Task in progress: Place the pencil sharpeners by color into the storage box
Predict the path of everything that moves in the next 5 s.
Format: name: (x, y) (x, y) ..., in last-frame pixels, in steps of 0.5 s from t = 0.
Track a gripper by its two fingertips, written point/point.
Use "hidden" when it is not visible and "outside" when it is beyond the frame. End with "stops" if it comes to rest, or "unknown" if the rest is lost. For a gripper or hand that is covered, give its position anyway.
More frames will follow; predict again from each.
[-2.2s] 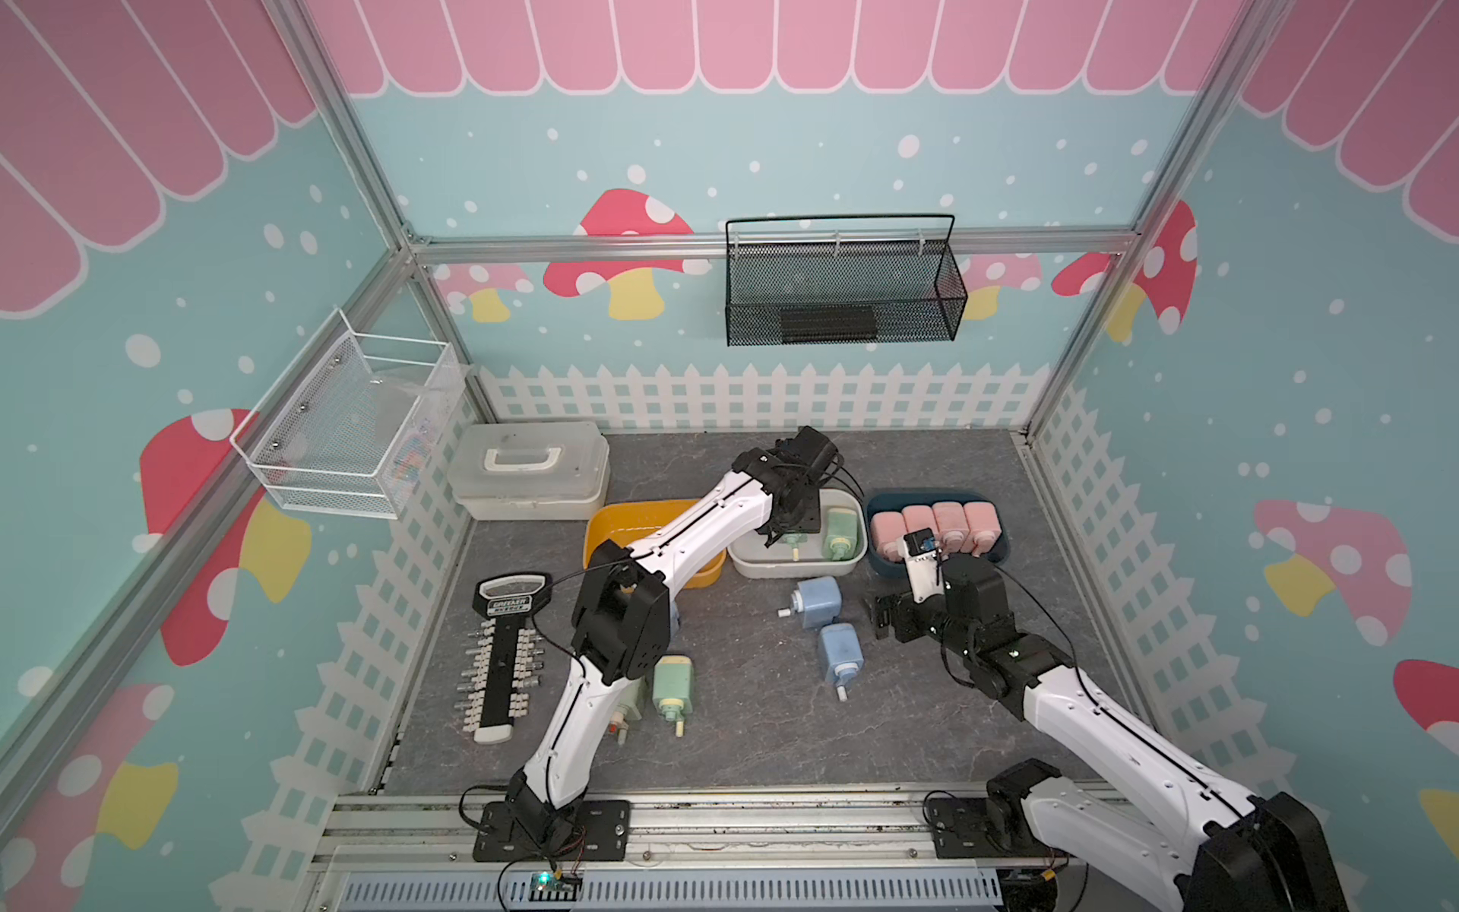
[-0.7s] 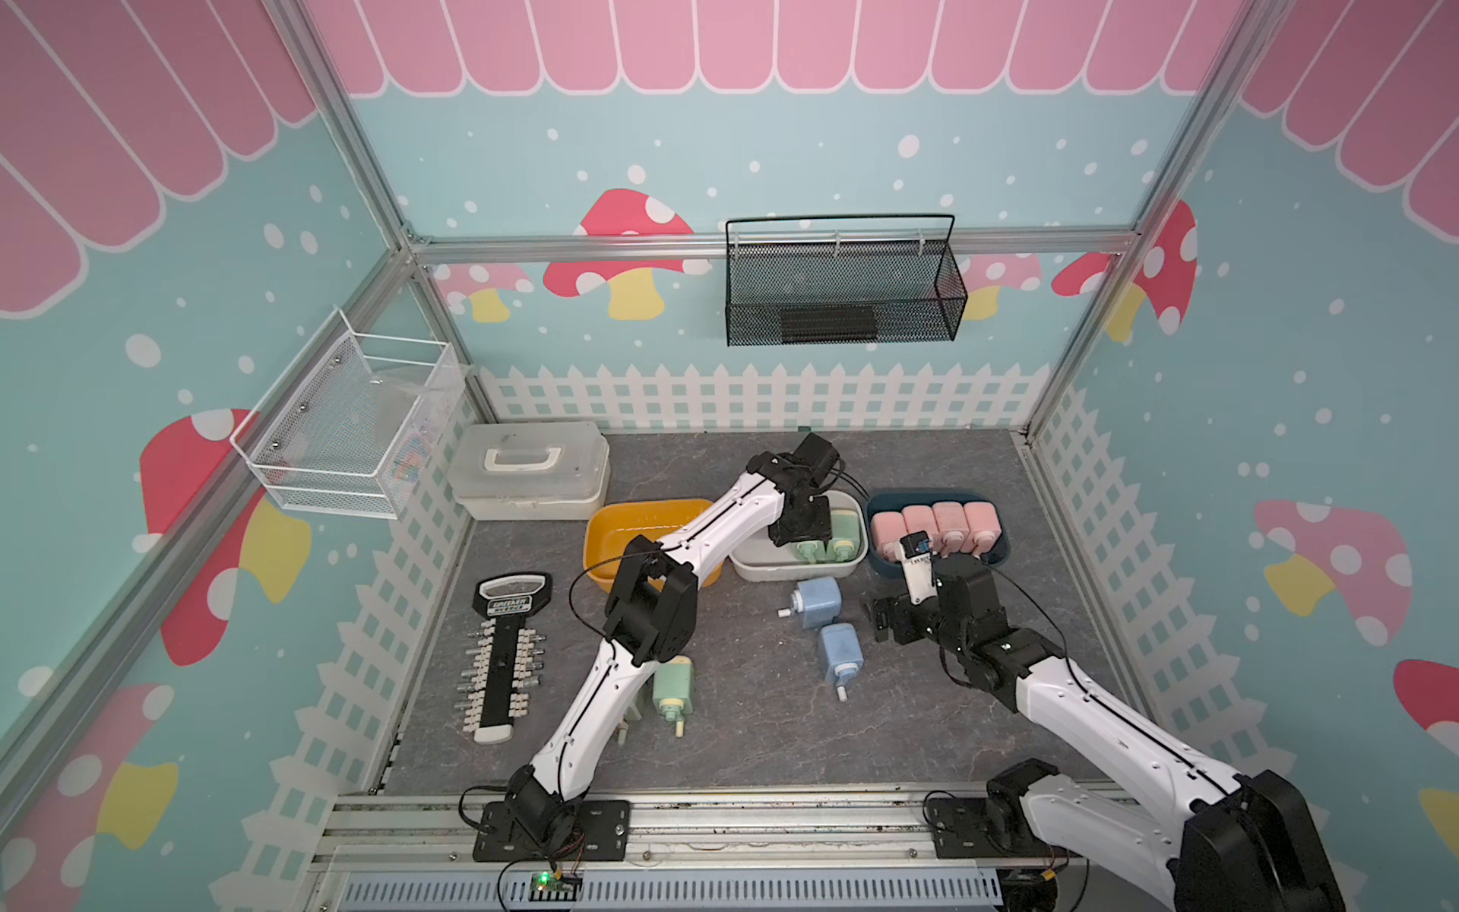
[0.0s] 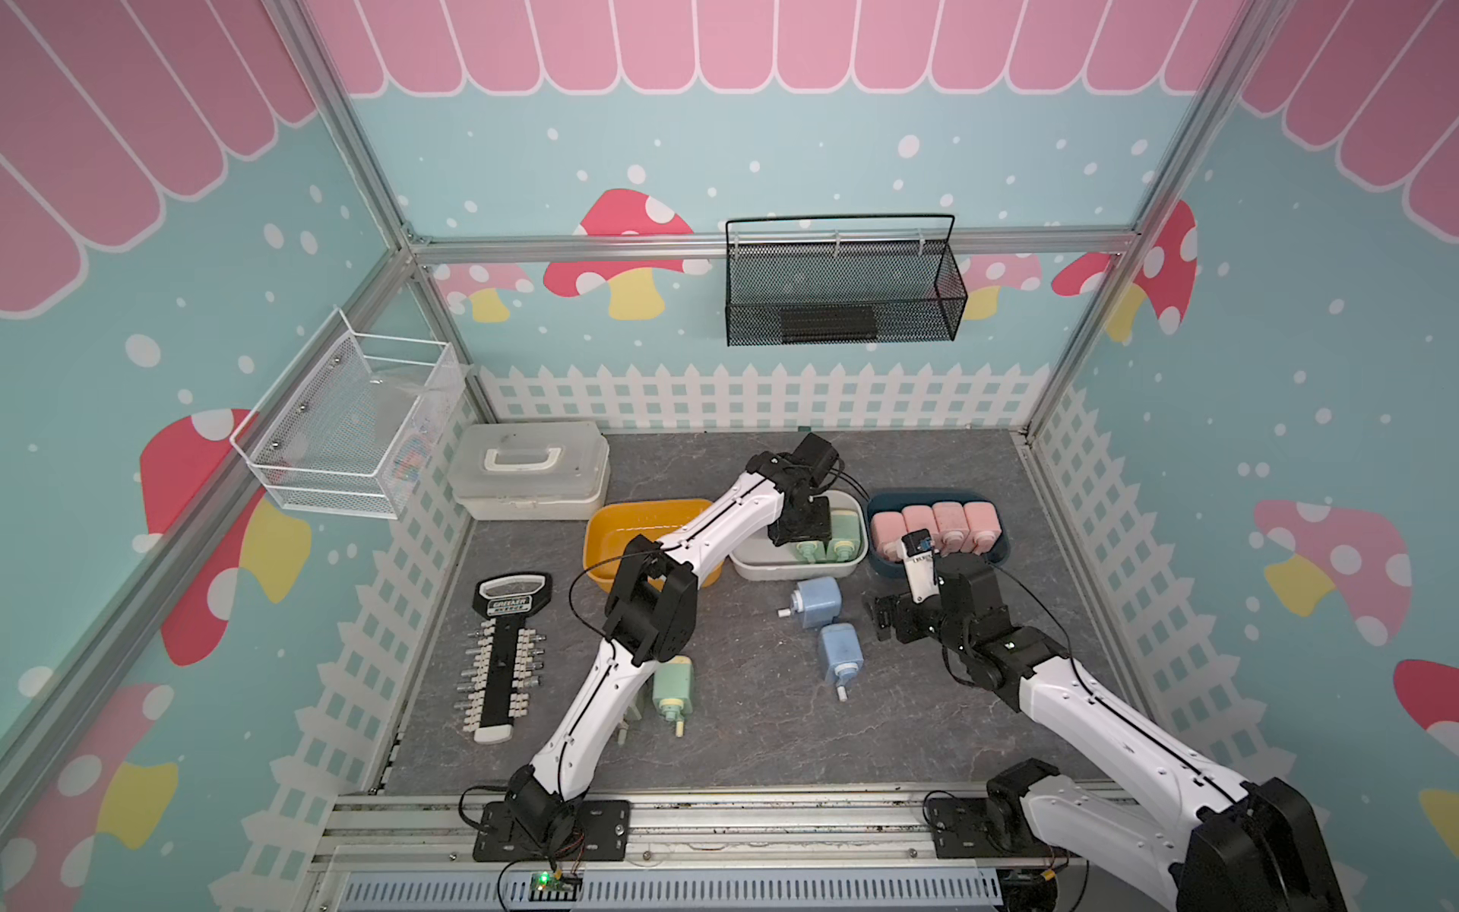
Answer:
robot's left gripper: (795, 537)/(823, 534) (794, 537)/(823, 535) (794, 537)/(827, 535) (785, 525)/(836, 518) (796, 528)/(844, 518) (797, 538)/(844, 528) (765, 531)/(816, 524) (724, 566)/(782, 566) (667, 609)/(728, 607) (643, 662)/(702, 655) (645, 678)/(699, 672)
robot's right gripper: (865, 599)/(917, 583) (867, 601)/(919, 585) (867, 599)/(921, 584) (870, 598)/(924, 583) (872, 599)/(926, 584) (872, 600)/(926, 584) (878, 592)/(933, 580) (847, 596)/(892, 570) (840, 579)/(885, 550) stops

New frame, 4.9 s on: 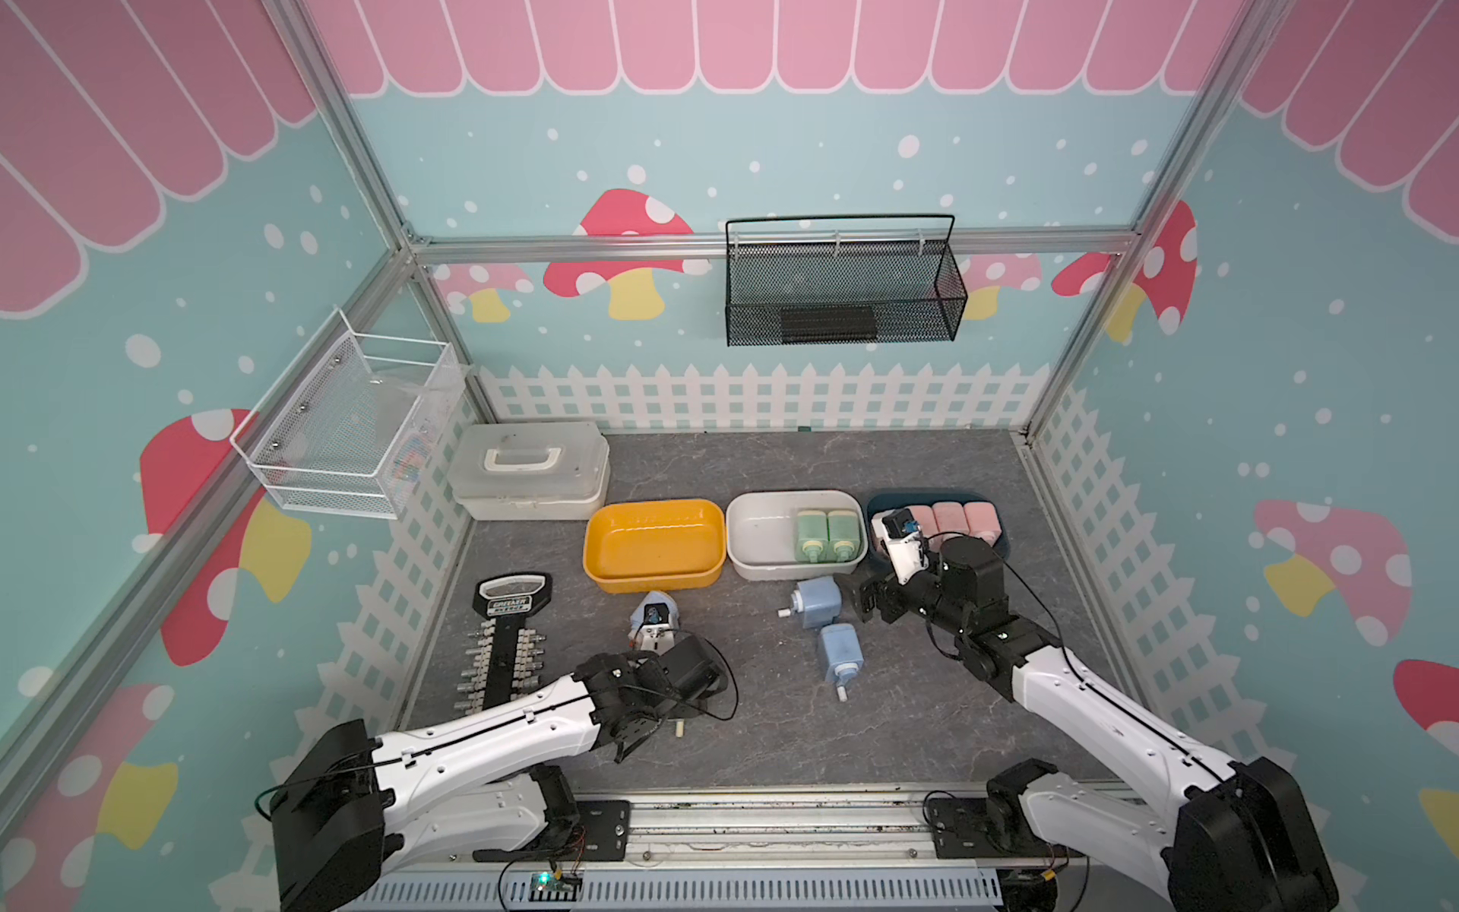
green pencil sharpener: (672, 689) (672, 689) (673, 689) (676, 689) (683, 684) (698, 666) (723, 629) (752, 572) (777, 529) stops
robot's left gripper: (648, 677)/(701, 672) (645, 682)/(697, 677) (651, 686)/(693, 683) (659, 684)/(689, 682) (662, 684)/(694, 682) (675, 662)/(706, 659) (707, 622)/(739, 622) (734, 560)/(766, 561) (774, 508)/(804, 511) (760, 517)/(788, 518) (765, 520)/(792, 520)
robot's right gripper: (837, 575)/(882, 545) (836, 575)/(880, 546) (836, 575)/(881, 547) (836, 575)/(881, 547) (836, 575)/(881, 547) (836, 576)/(880, 547) (834, 580)/(878, 550) (834, 583)/(876, 552) (854, 590)/(902, 566) (867, 589)/(919, 570) (875, 600)/(929, 583)

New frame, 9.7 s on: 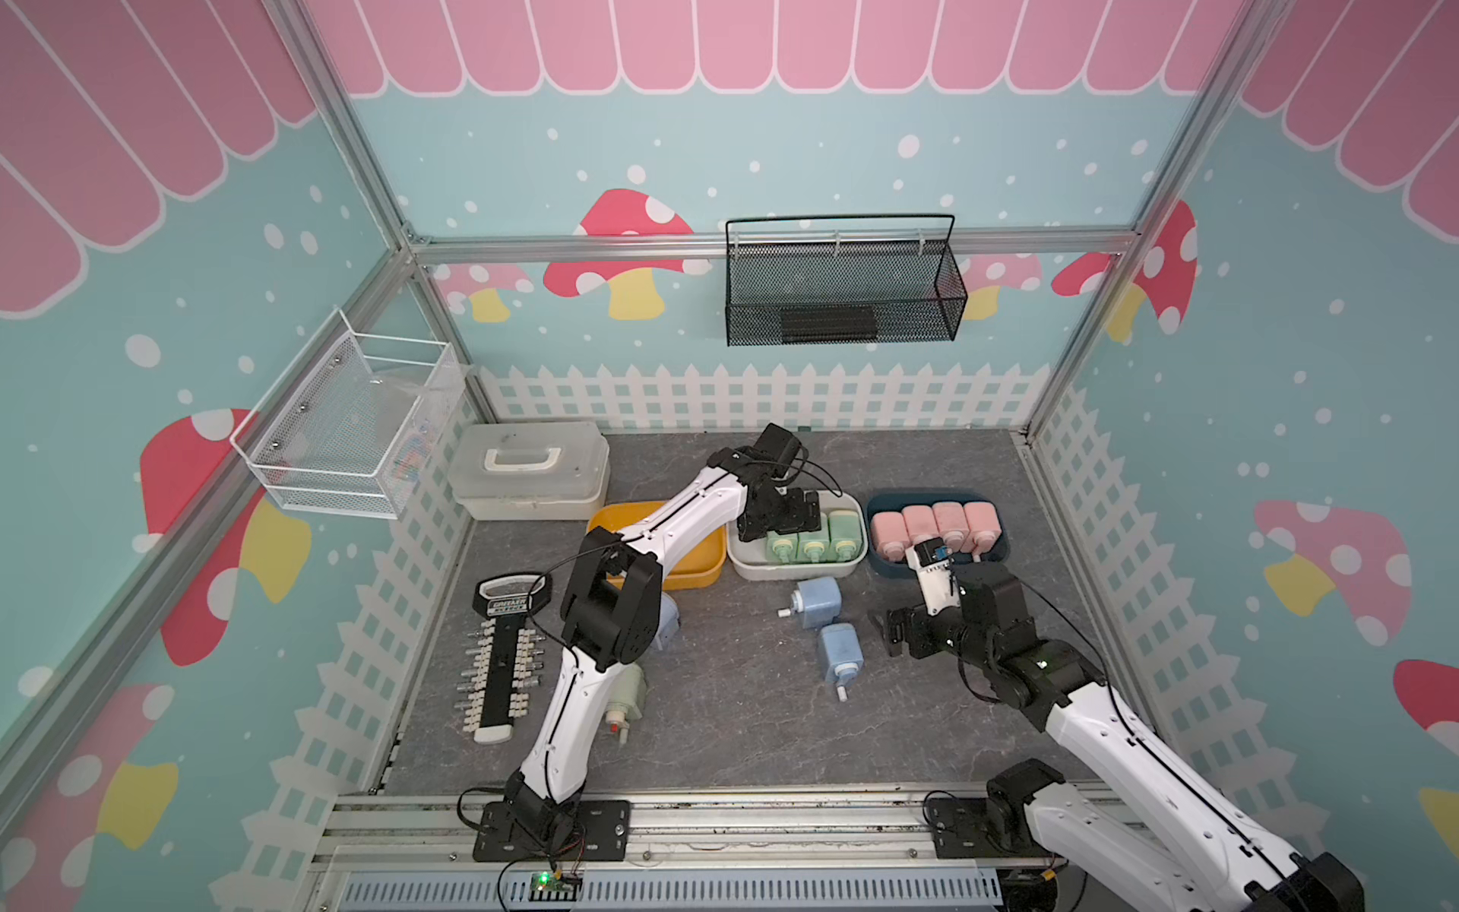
robot's left gripper: (769, 534)/(818, 526) (754, 526)/(806, 521) (693, 548)/(751, 546) (613, 599)/(675, 586) (568, 670)/(629, 641) (592, 701)/(650, 673) (612, 701)/(670, 678) (606, 697)/(665, 677) (608, 692)/(653, 678) stops
robot's right gripper: (870, 612)/(922, 596) (857, 611)/(905, 591) (833, 615)/(870, 585) (797, 608)/(828, 573) (793, 586)/(831, 557) (794, 578)/(834, 552) (786, 578)/(825, 554) stops

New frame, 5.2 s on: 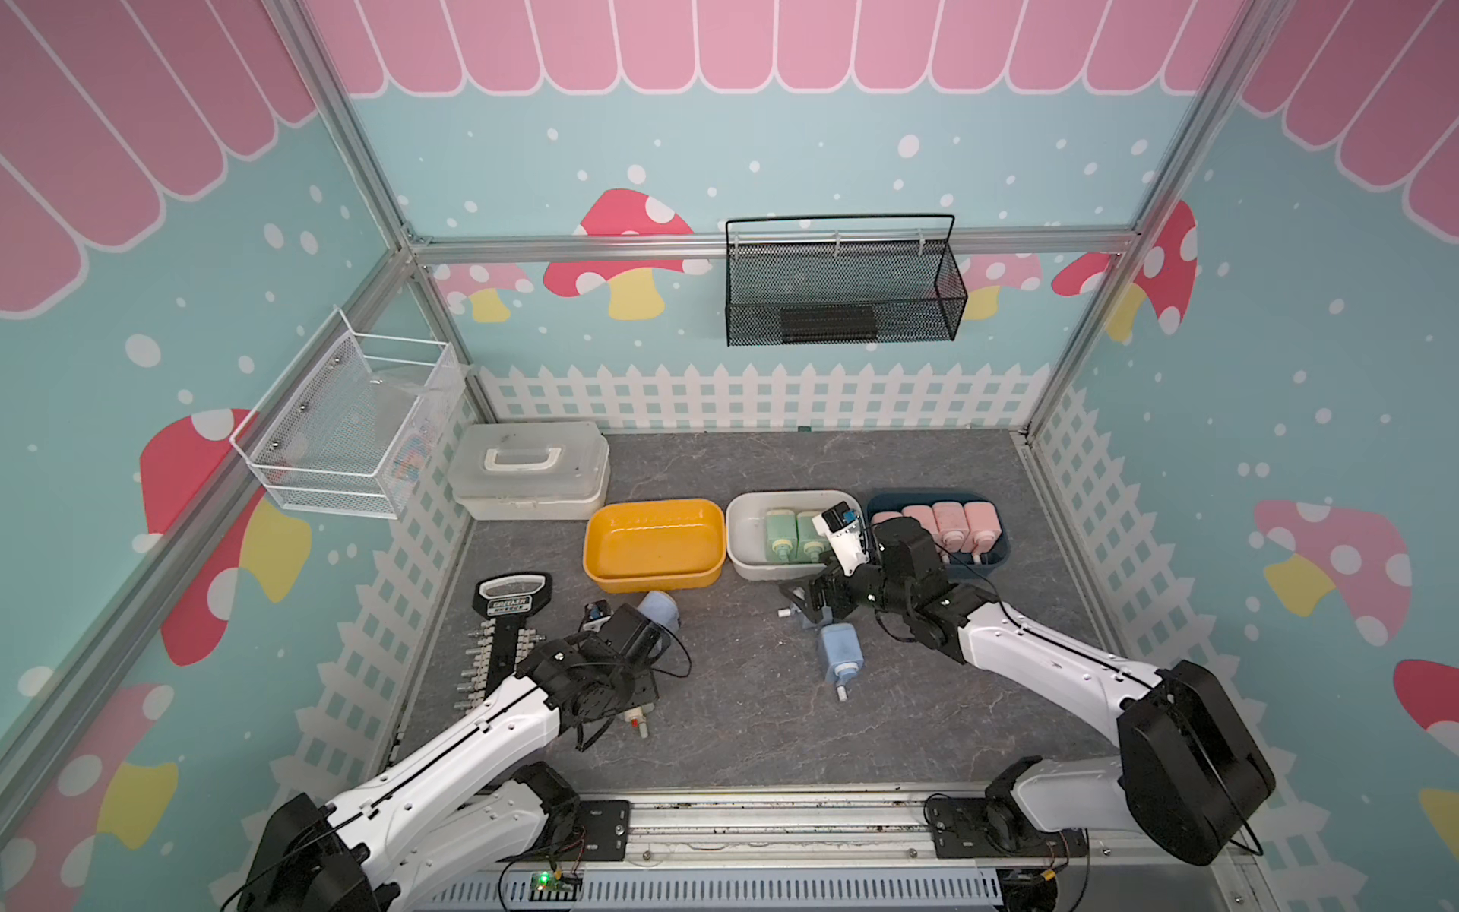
grey-green pencil sharpener: (629, 693) (606, 682) (623, 631) (671, 587) (731, 548) (748, 525) stops
robot's left gripper: (613, 692)/(646, 681) (587, 685)/(621, 670) (591, 627)/(627, 614) (654, 585)/(689, 579) (734, 541)/(767, 541) (736, 517)/(767, 516) (736, 522)/(766, 520) stops
robot's right gripper: (782, 585)/(820, 559) (783, 584)/(821, 558) (792, 582)/(832, 554) (812, 582)/(858, 556) (835, 587)/(885, 561) (860, 601)/(914, 577) (869, 606)/(925, 582) stops

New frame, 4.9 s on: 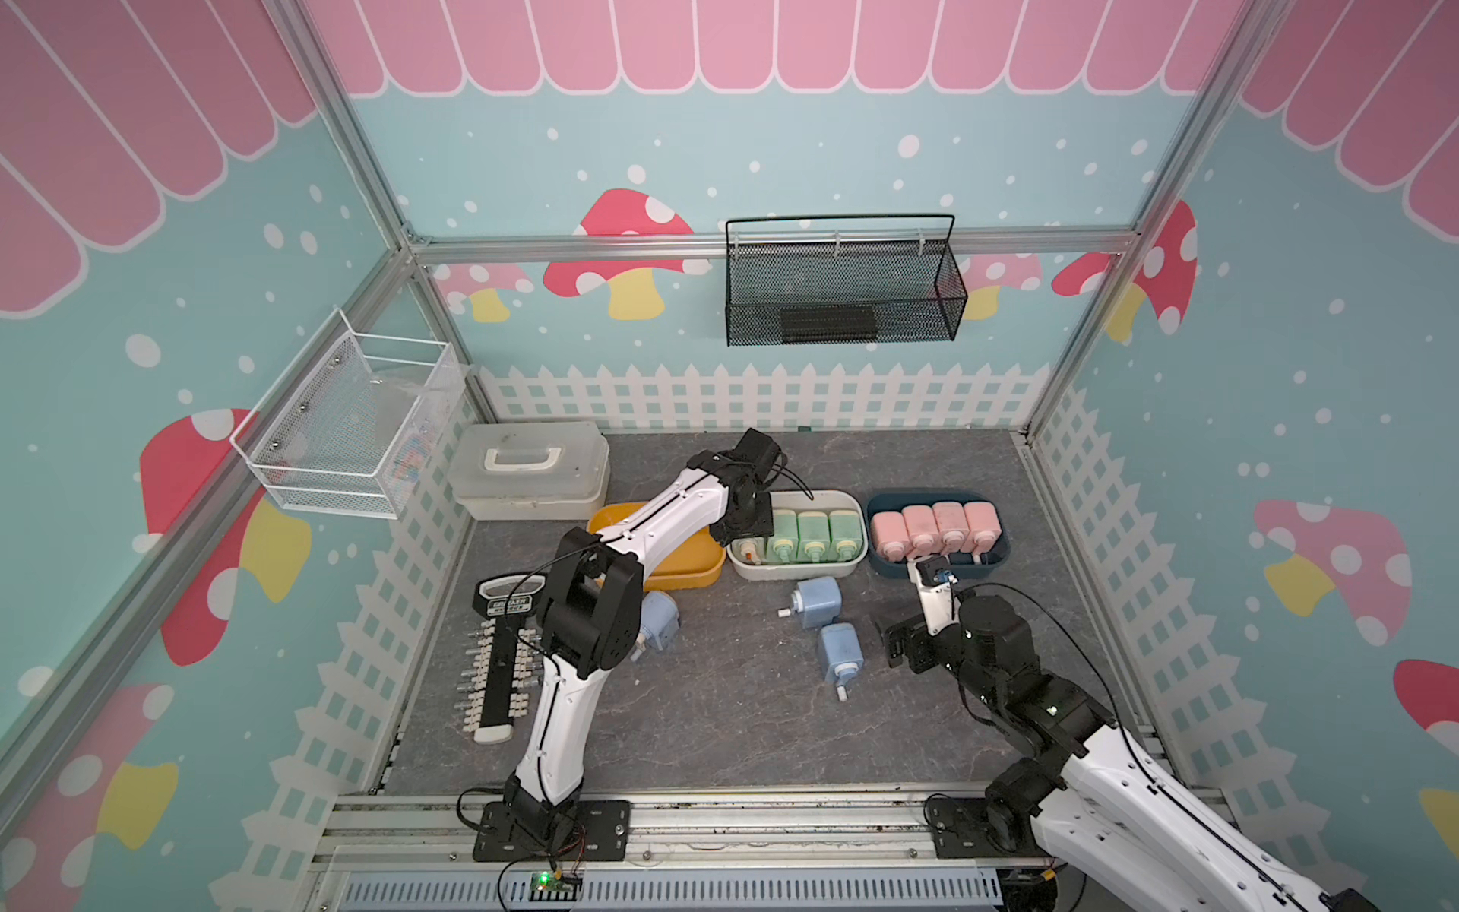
robot's left gripper: (735, 532)/(763, 529) (723, 528)/(775, 523) (722, 529)/(774, 523) (685, 551)/(741, 553) (633, 578)/(689, 569) (640, 612)/(694, 601) (649, 626)/(704, 616) (639, 623)/(692, 617) (651, 626)/(690, 622) stops
robot's right gripper: (873, 614)/(928, 591) (872, 615)/(927, 592) (869, 618)/(924, 593) (852, 616)/(902, 585) (849, 614)/(898, 581) (846, 614)/(894, 581) (837, 612)/(883, 578) stops

